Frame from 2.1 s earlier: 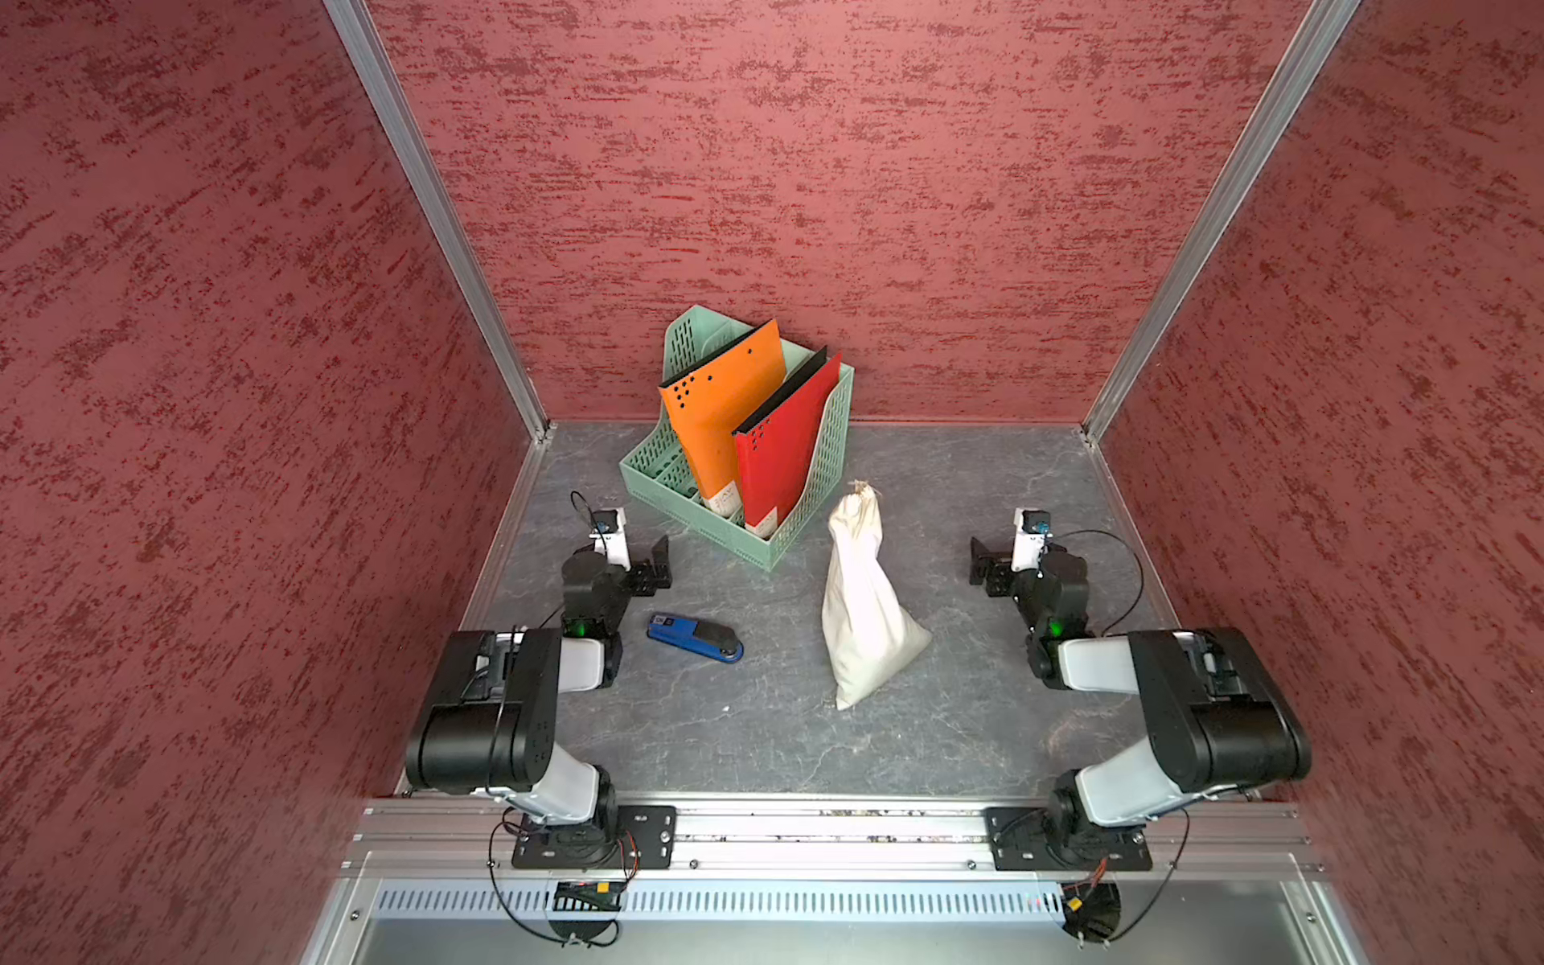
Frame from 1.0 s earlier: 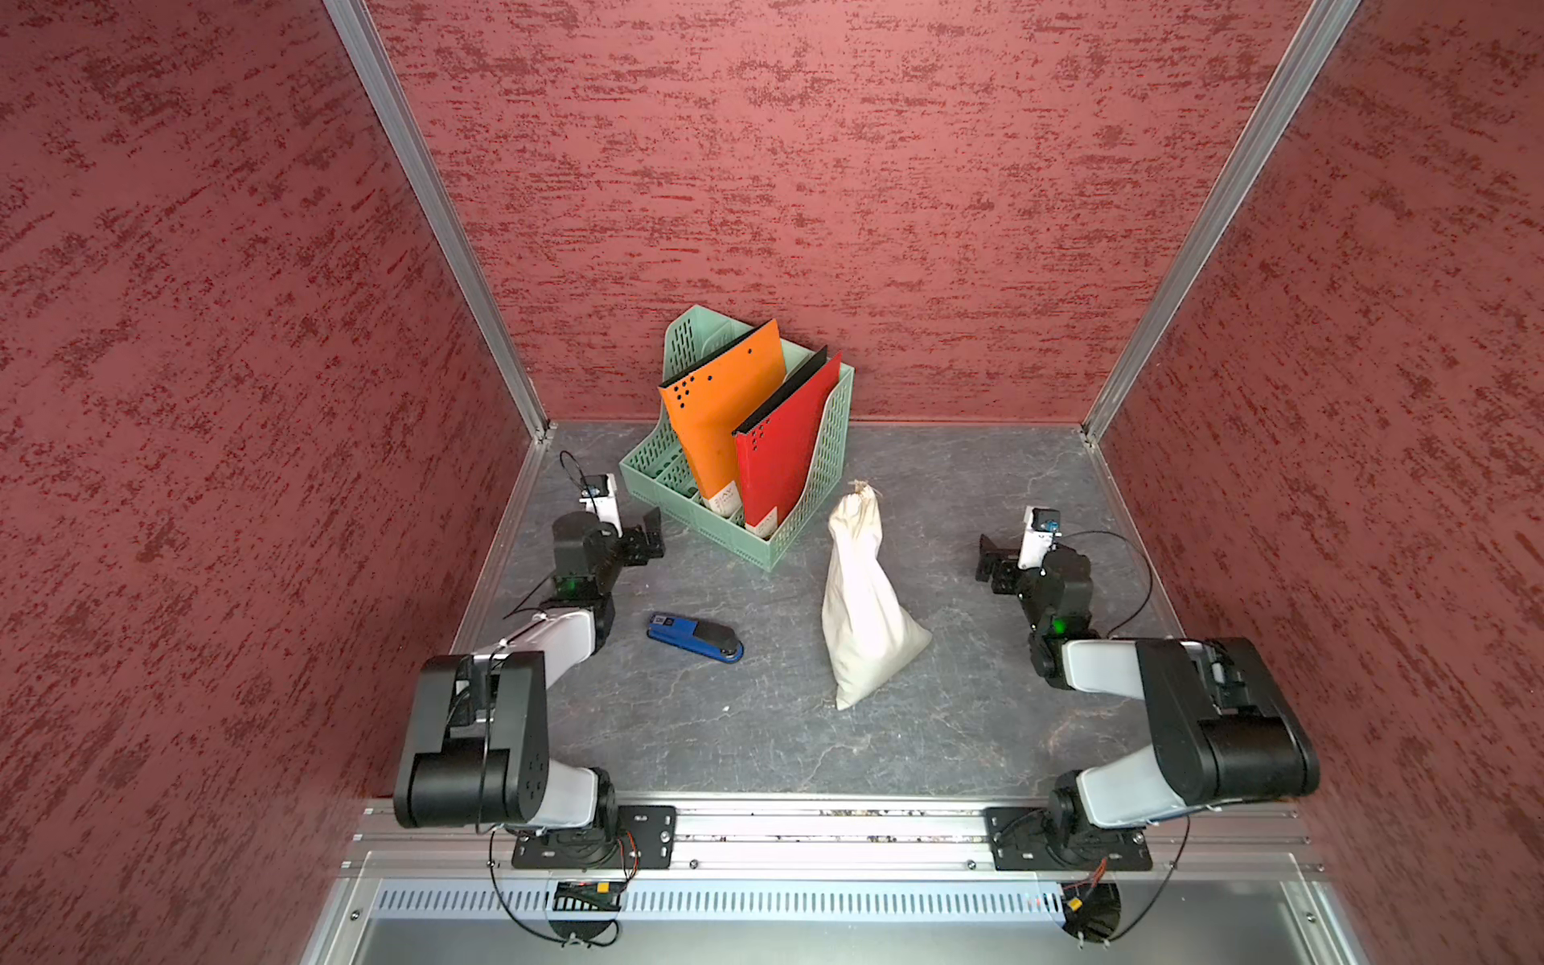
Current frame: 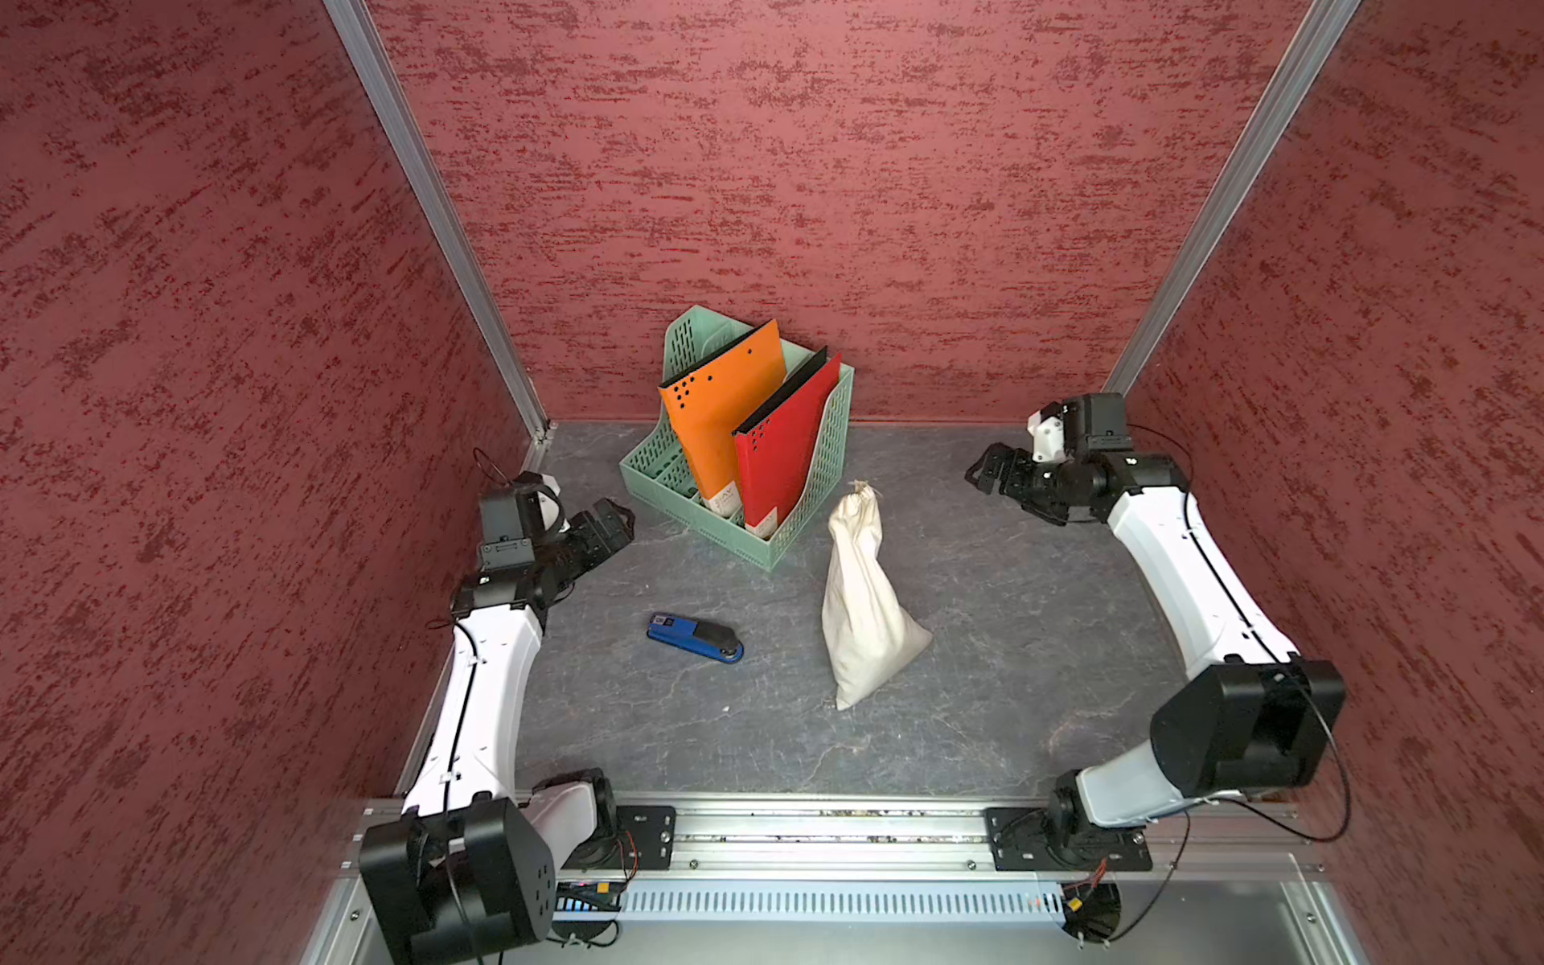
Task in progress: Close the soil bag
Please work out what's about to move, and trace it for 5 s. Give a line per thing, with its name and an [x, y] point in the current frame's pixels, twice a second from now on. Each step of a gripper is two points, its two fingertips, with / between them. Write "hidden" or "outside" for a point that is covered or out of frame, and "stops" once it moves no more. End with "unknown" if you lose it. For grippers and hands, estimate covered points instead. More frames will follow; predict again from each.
cream cloth drawstring bag: [866, 608] [866, 608] [866, 608] [866, 608] [866, 608] [866, 608] [866, 608] [868, 607] [879, 591] [889, 575] [900, 562]
robot's left gripper: [587, 549]/[633, 516] [636, 549]/[683, 519] [688, 549]/[736, 526] [711, 556]/[761, 537] [720, 558]/[769, 541] [723, 554]/[772, 540] [724, 554]/[774, 542] [720, 555]/[770, 543] [724, 548]/[772, 531] [755, 551]/[804, 537] [793, 546]/[845, 535]
robot's right gripper: [969, 475]/[1018, 499] [968, 484]/[1017, 520] [940, 466]/[994, 498] [901, 464]/[954, 494] [883, 464]/[935, 493] [860, 469]/[907, 495] [853, 479]/[893, 501] [860, 488]/[876, 497] [885, 493]/[886, 493] [895, 472]/[896, 472] [907, 548]/[909, 549]

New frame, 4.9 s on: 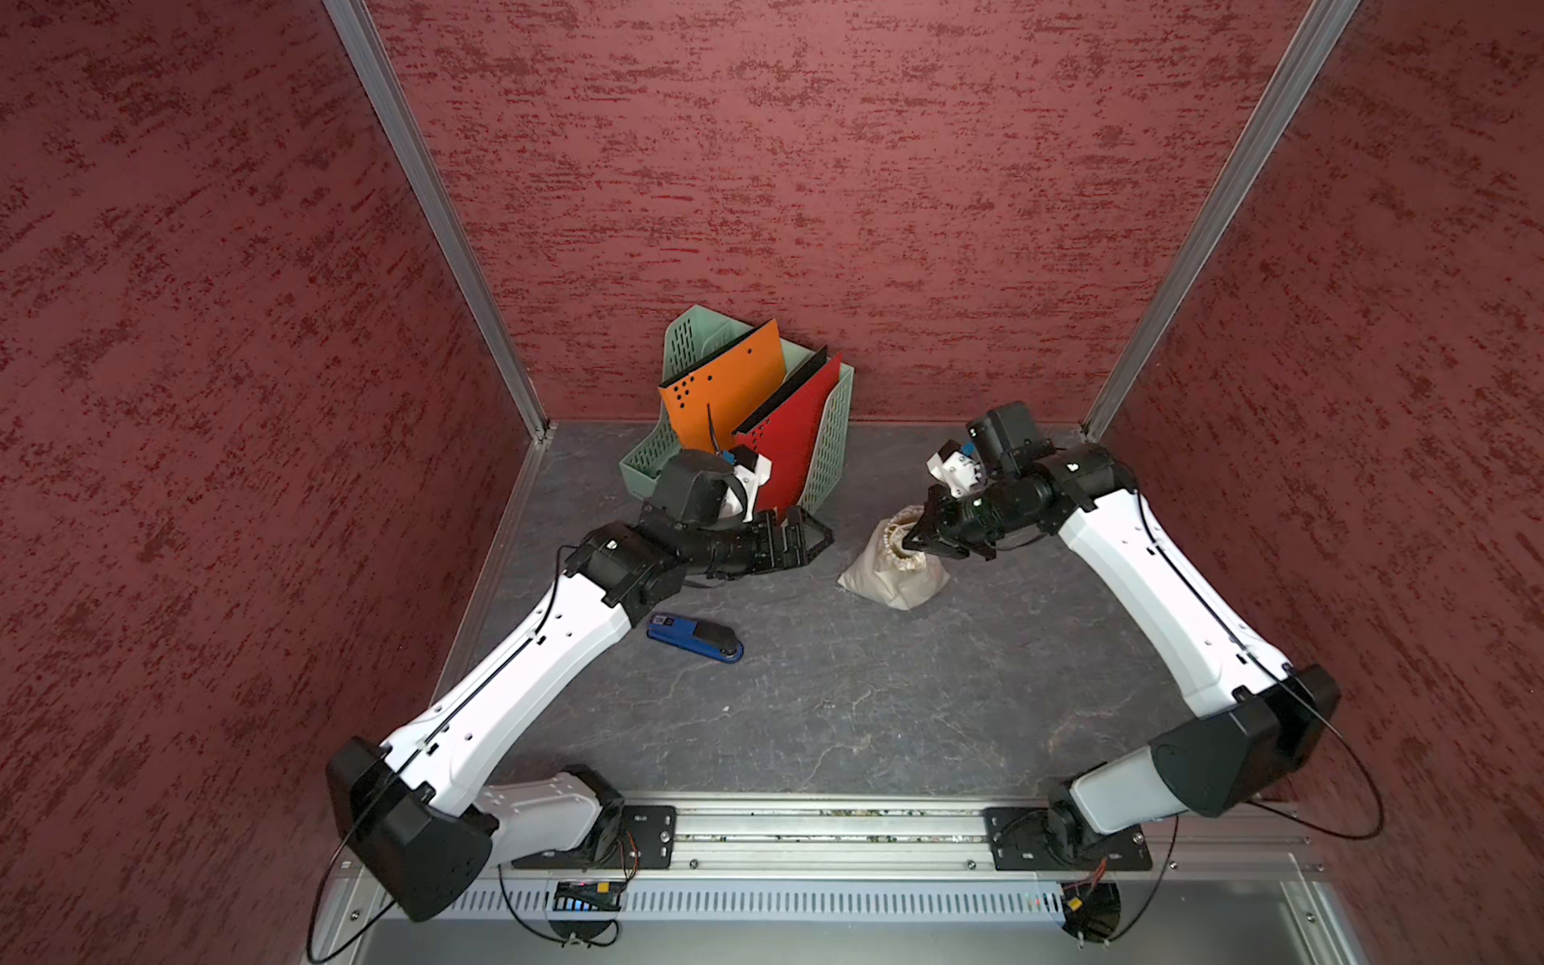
cream cloth drawstring bag: [898, 562] [908, 560] [910, 564] [910, 569] [910, 567] [912, 560] [864, 579] stops
robot's left gripper: [782, 551]/[833, 539] [848, 521]/[903, 517] [885, 516]/[939, 516] [899, 534]/[941, 535] [914, 526]/[943, 527] [905, 512]/[908, 512] [863, 539]/[870, 538] [822, 544]/[877, 533] [811, 511]/[868, 515] [813, 482]/[858, 495] [843, 496]/[852, 500]
robot's right gripper: [904, 545]/[906, 546] [931, 561]/[932, 562] [946, 565]/[948, 566] [943, 566]/[945, 567] [945, 563]/[946, 563] [955, 534]/[957, 535] [932, 508]/[934, 509] [911, 511]/[913, 512] stops

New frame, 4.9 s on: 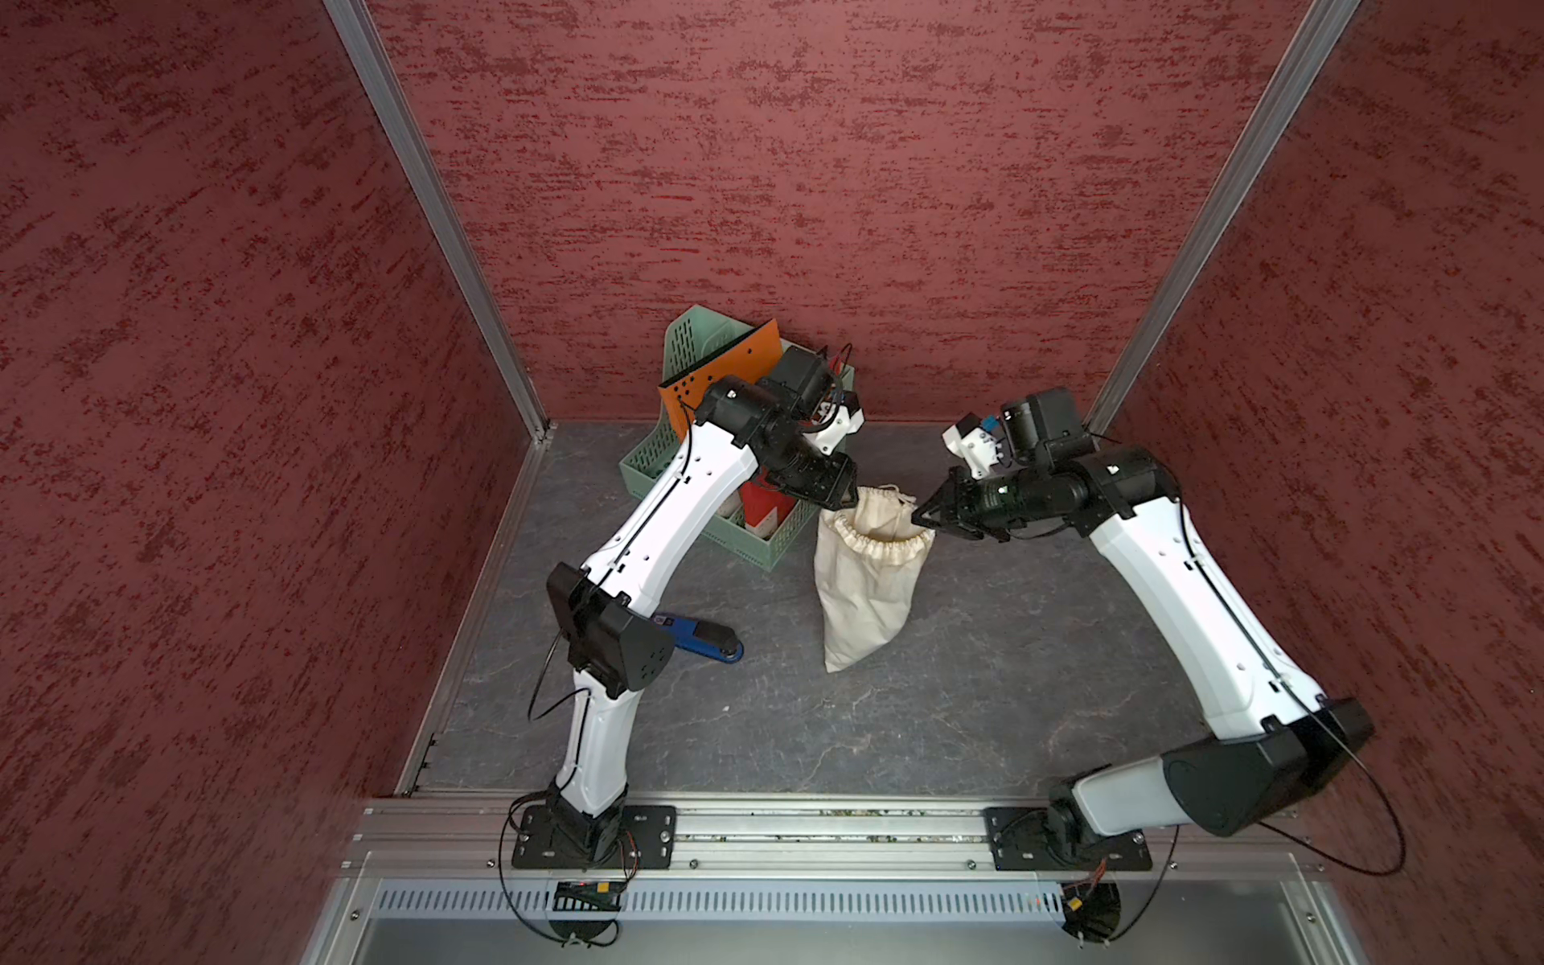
robot's left gripper: [830, 495]/[856, 504] [873, 528]/[875, 529] [873, 524]/[875, 525] [863, 516]/[865, 516] [871, 520]/[873, 521] [870, 521]/[873, 522] [855, 517]/[886, 529] [852, 545]/[906, 549] [866, 548]/[881, 548] [845, 519]/[847, 519] [833, 537]/[835, 537]
robot's right gripper: [915, 519]/[916, 519] [912, 511]/[942, 524] [932, 546]/[974, 560] [948, 565]/[975, 572] [921, 531]/[957, 535] [914, 521]/[941, 520] [921, 515]/[922, 515] [914, 512]/[916, 512] [925, 511]/[927, 511] [938, 513]/[940, 513] [921, 541]/[943, 546]

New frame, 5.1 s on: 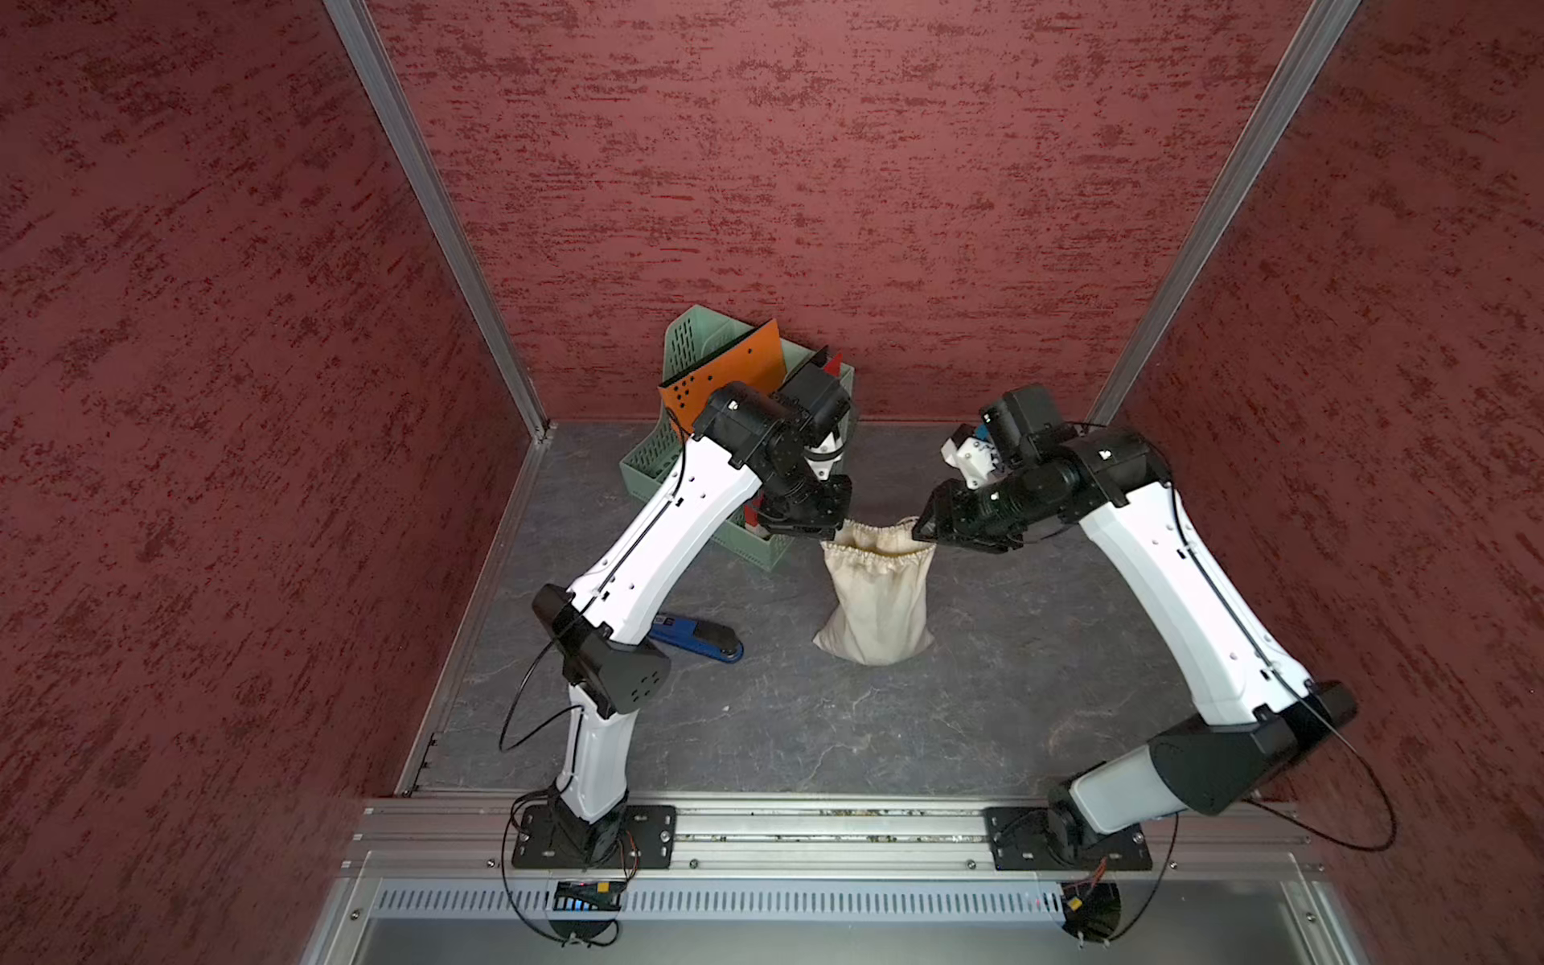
robot's left gripper: [830, 537]/[832, 537] [825, 534]/[827, 535] [831, 532]/[833, 532] [845, 534]/[846, 534] [839, 545]/[841, 546] [836, 550]/[838, 550] [836, 552]/[837, 552] [836, 554]/[838, 554] [832, 580]/[834, 581] [843, 608]/[845, 608] [841, 605]/[843, 606]
robot's right gripper: [916, 534]/[944, 541] [926, 525]/[933, 527] [942, 534]/[943, 535] [902, 519]/[922, 527] [886, 516]/[911, 533] [896, 539]/[908, 547] [905, 533]/[907, 534] [914, 512]/[915, 513] [909, 508]/[909, 509] [892, 525]/[899, 532] [888, 535]/[888, 535]

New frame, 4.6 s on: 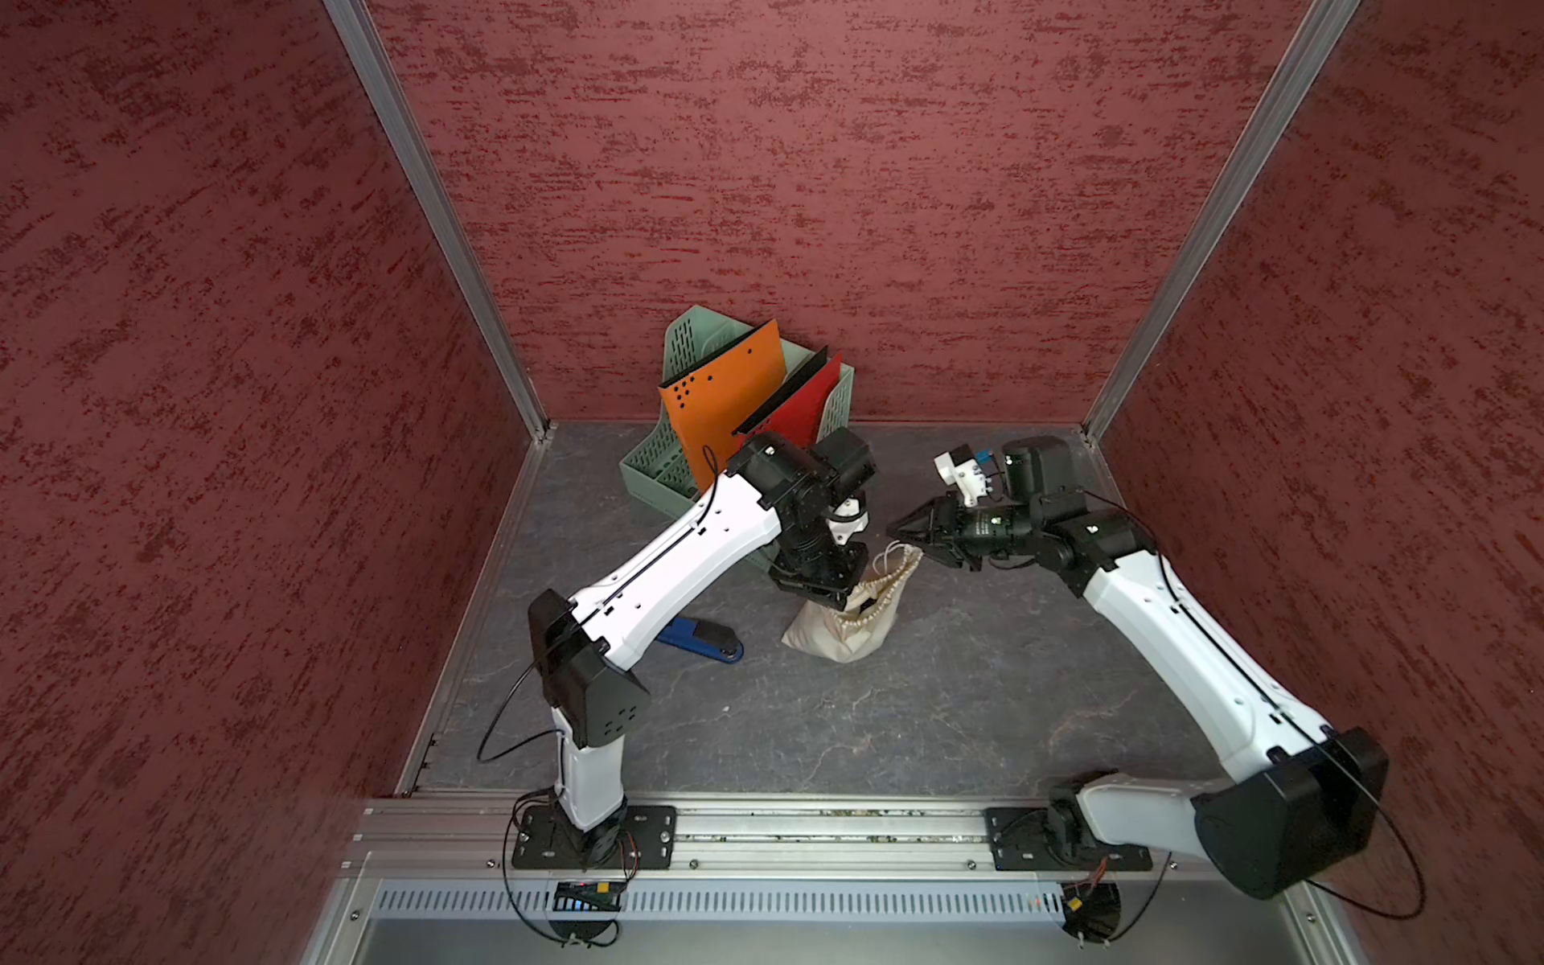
robot's left gripper: [841, 608]/[843, 608] [840, 604]/[842, 605] [826, 589]/[832, 590] [803, 554]/[816, 554] [817, 555]/[819, 555] [820, 531]/[822, 531] [827, 541]/[829, 541] [821, 545]/[823, 545] [817, 544]/[819, 544] [816, 545]/[818, 545] [804, 550]/[805, 551]
robot's right gripper: [888, 530]/[896, 538] [889, 532]/[889, 533] [918, 504]/[918, 505] [926, 469]/[927, 469] [946, 453]/[946, 454] [951, 569]/[957, 572] [917, 530]/[941, 543] [906, 547]/[919, 557] [910, 552]/[915, 556] [925, 541]/[926, 541] [952, 513]/[952, 513]

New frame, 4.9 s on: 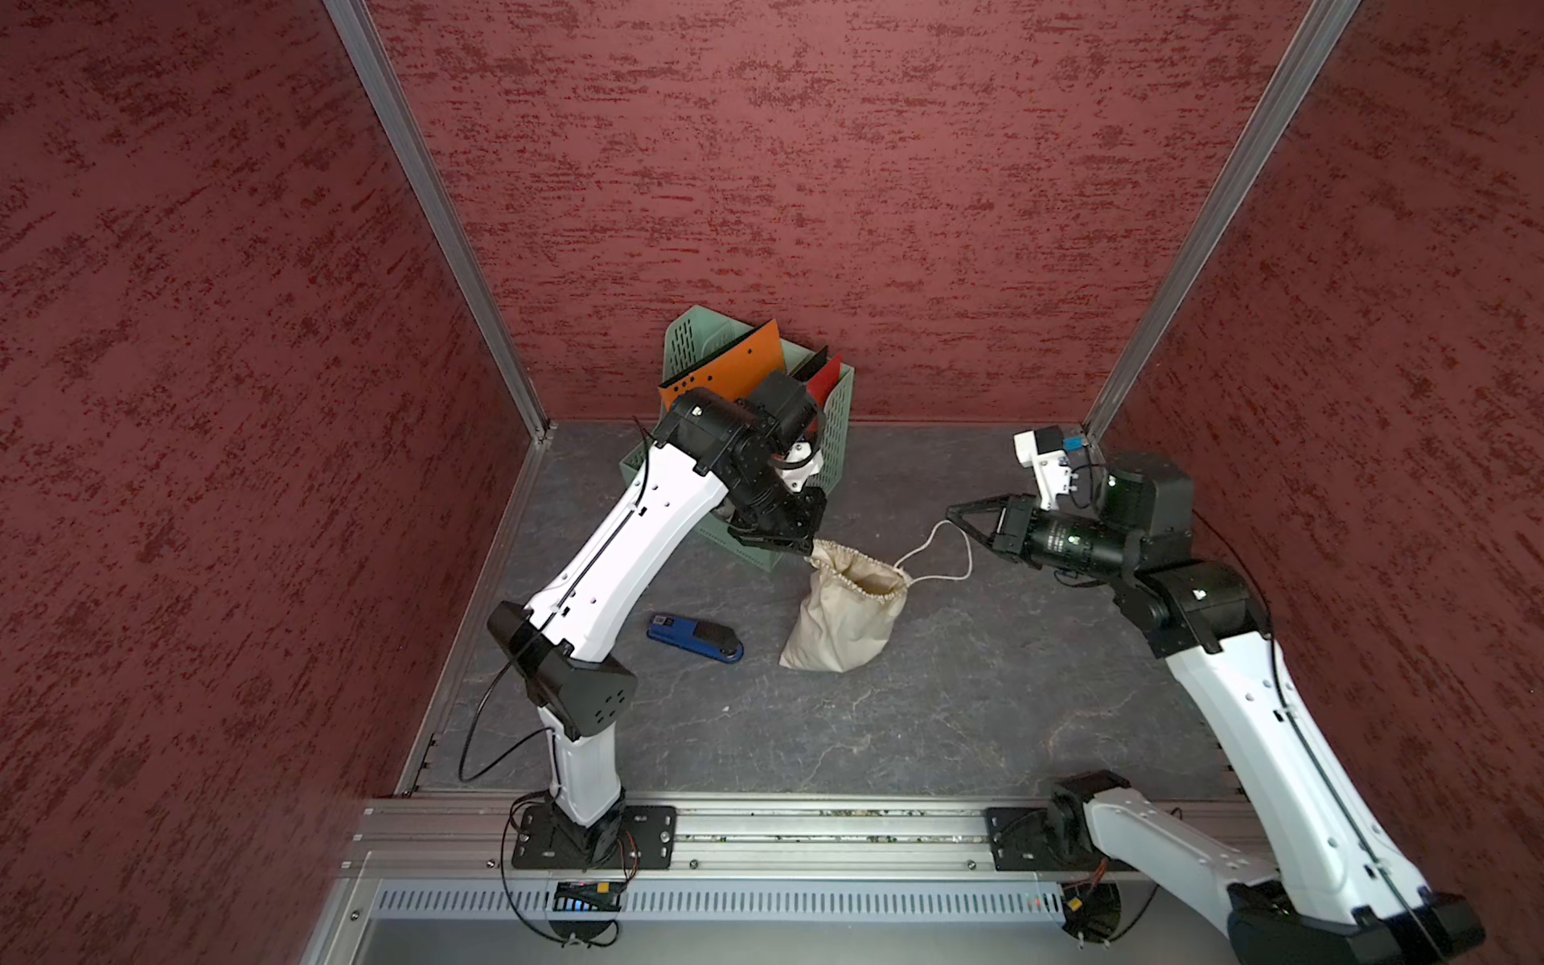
robot's right gripper: [947, 513]/[948, 513] [961, 571]/[961, 571] [929, 570]/[931, 573] [921, 573]/[930, 584] [924, 584]/[934, 598] [921, 596]/[928, 608] [922, 591]/[922, 591] [1017, 488]/[1017, 488] [967, 473]/[979, 479] [944, 561]/[964, 570] [930, 546]/[952, 531]

